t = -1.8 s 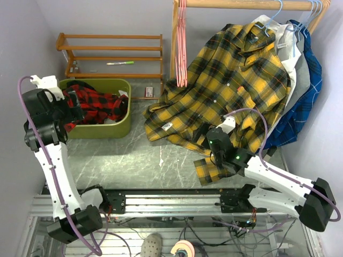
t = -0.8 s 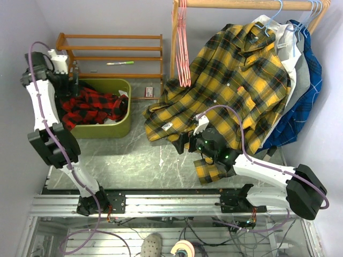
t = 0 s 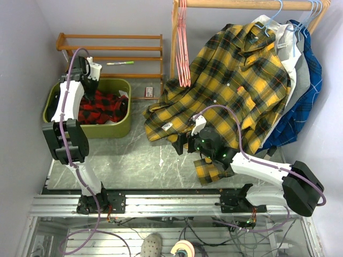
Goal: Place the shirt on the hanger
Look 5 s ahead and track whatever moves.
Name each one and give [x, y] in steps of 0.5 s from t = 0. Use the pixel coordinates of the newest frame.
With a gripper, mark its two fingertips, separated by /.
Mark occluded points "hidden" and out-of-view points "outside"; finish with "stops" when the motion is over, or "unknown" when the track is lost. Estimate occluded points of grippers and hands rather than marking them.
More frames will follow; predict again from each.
red and black plaid shirt: [93, 107] [92, 89] [91, 90] [90, 95] [89, 94] [83, 90] [77, 88] [96, 105] [131, 144] [147, 149] [147, 147]
robot's left gripper: [93, 98]/[93, 98] [78, 54]/[78, 54] [56, 33]/[57, 33] [57, 37]/[57, 37] [57, 37]/[57, 37] [46, 35]/[46, 35] outside outside [105, 85]/[105, 85] [117, 112]/[117, 112] [120, 90]/[128, 94]
robot's right gripper: [172, 143]/[188, 137] [166, 139]/[179, 129] [146, 113]/[158, 97] [116, 158]/[124, 131] [105, 148]/[114, 130] [111, 124]/[111, 124] [143, 76]/[144, 76] [182, 40]/[184, 39] [174, 122]/[175, 121] [190, 123]/[191, 123] [189, 118]/[189, 118]

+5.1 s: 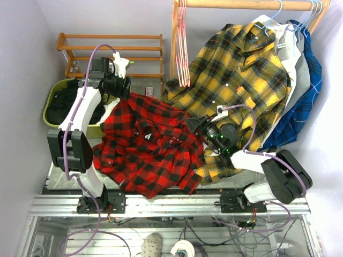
pink wire hanger: [186, 46] [186, 46] [186, 46] [186, 46] [186, 46] [186, 46] [187, 45] [188, 44] [190, 43] [193, 39] [214, 44]
robot's left gripper: [121, 90]/[131, 95] [105, 67]/[121, 75] [135, 119]/[144, 131] [142, 133]/[149, 144] [137, 126]/[144, 136] [139, 130]/[142, 135] [139, 130]/[143, 135] [140, 130]/[144, 135] [141, 131]/[144, 135] [143, 126]/[146, 129] [145, 126]/[145, 126]
robot's right gripper: [185, 118]/[192, 117] [195, 100]/[210, 96] [201, 42]/[208, 42] [190, 50]/[201, 51] [190, 48]/[203, 49] [189, 46]/[201, 47] [185, 47]/[195, 49] [187, 48]/[195, 49] [187, 47]/[194, 48] [191, 41]/[192, 41] [212, 42]/[212, 42]

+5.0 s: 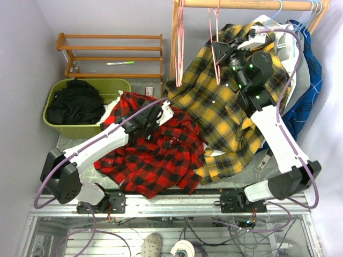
pink wire hanger: [215, 44] [219, 87] [212, 126] [197, 139] [195, 135] [203, 130] [203, 129] [201, 130] [201, 135] [200, 140] [200, 141]
robot's left gripper: [146, 126]/[146, 126] [149, 115]/[149, 115] [151, 105]/[151, 105] [151, 104]/[151, 104] [155, 98]/[155, 98] [142, 118]/[154, 134] [136, 127]/[145, 139] [144, 127]/[144, 127] [145, 113]/[145, 113] [140, 126]/[147, 133] [140, 124]/[145, 129]
robot's right gripper: [214, 42]/[214, 42] [231, 89]/[232, 89] [215, 141]/[215, 141] [207, 147]/[207, 147] [202, 141]/[202, 141] [210, 137]/[210, 137] [211, 137]/[211, 136] [208, 138]/[208, 137] [208, 143]/[208, 143] [209, 148]/[209, 148] [209, 148]/[209, 147]

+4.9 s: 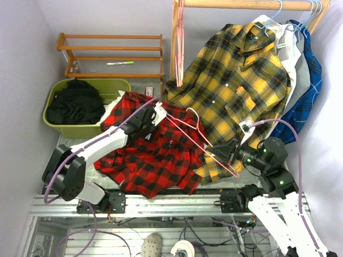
pink wire hanger: [200, 140] [196, 143] [192, 141] [190, 133] [185, 124] [172, 116] [163, 108] [155, 105] [152, 105] stops
robot's left gripper: [140, 125]/[145, 130] [143, 124]/[143, 124] [148, 114]/[148, 114] [151, 109]/[151, 109] [151, 104]/[151, 104] [150, 104]/[150, 104] [150, 103]/[150, 103] [151, 102]/[151, 102] [138, 85]/[151, 99] [127, 81]/[131, 99] [148, 87]/[146, 104]
robot's right gripper: [209, 148]/[209, 147] [208, 148]/[209, 148] [205, 149]/[205, 149] [201, 140]/[201, 140] [195, 130]/[195, 130] [180, 123]/[180, 123] [172, 113]/[172, 113] [162, 111]/[162, 111] [158, 113]/[159, 113] [160, 111]/[160, 111] [161, 111]/[161, 110]

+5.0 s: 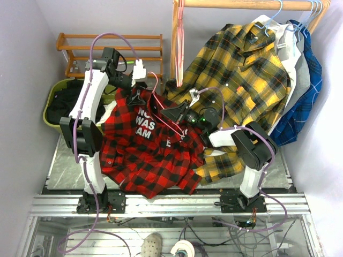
pink wire hanger: [152, 105] [152, 105] [152, 107] [152, 105] [152, 96] [152, 96] [150, 98] [148, 102] [144, 106] [145, 105] [153, 101]
robot's left gripper: [148, 87]/[147, 103] [151, 82]/[149, 98] [154, 97]/[154, 98] [152, 99]/[152, 100] [150, 92]/[150, 92] [149, 93]/[149, 94] [149, 94]/[149, 95] [147, 98]/[147, 99] [144, 100]/[144, 101] [145, 103]/[145, 104] [156, 91]/[156, 92]
robot's right gripper: [161, 111]/[161, 110] [160, 111]/[160, 111] [161, 111]/[161, 111] [164, 113]/[170, 107] [193, 141]/[200, 131] [186, 134]/[190, 133] [185, 129]/[187, 129] [187, 127]/[187, 127] [195, 122]/[195, 122] [196, 117]/[197, 117] [173, 124]/[173, 124]

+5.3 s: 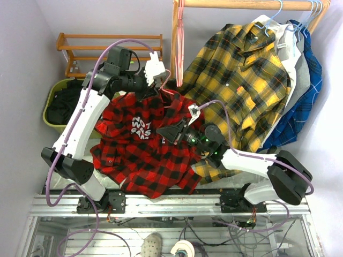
red and black plaid shirt: [147, 142] [146, 145] [145, 148] [144, 150] [145, 151] [145, 152] [145, 151] [146, 150] [148, 149] [150, 148] [151, 148]
pink wire hanger: [158, 98] [159, 110] [157, 120] [162, 129] [162, 131] [161, 132] [164, 130] [168, 127] [173, 126] [179, 128] [181, 127]
robot's left gripper: [159, 93]/[159, 94] [157, 107]/[157, 108] [156, 115]/[156, 116] [161, 126]/[161, 127] [160, 128]/[159, 129] [159, 128]/[159, 129] [160, 128]/[160, 129] [163, 113]/[155, 134] [142, 94]/[141, 115] [133, 105]/[134, 111] [126, 103]/[126, 103]
robot's right gripper: [157, 130]/[158, 129] [184, 135]/[197, 116] [185, 153]/[193, 129] [185, 151]/[187, 129] [181, 145]/[182, 138] [178, 142]/[179, 138] [171, 138]/[172, 131] [180, 133]/[181, 132] [190, 134]/[191, 133] [196, 136]/[196, 135] [200, 133]/[201, 132]

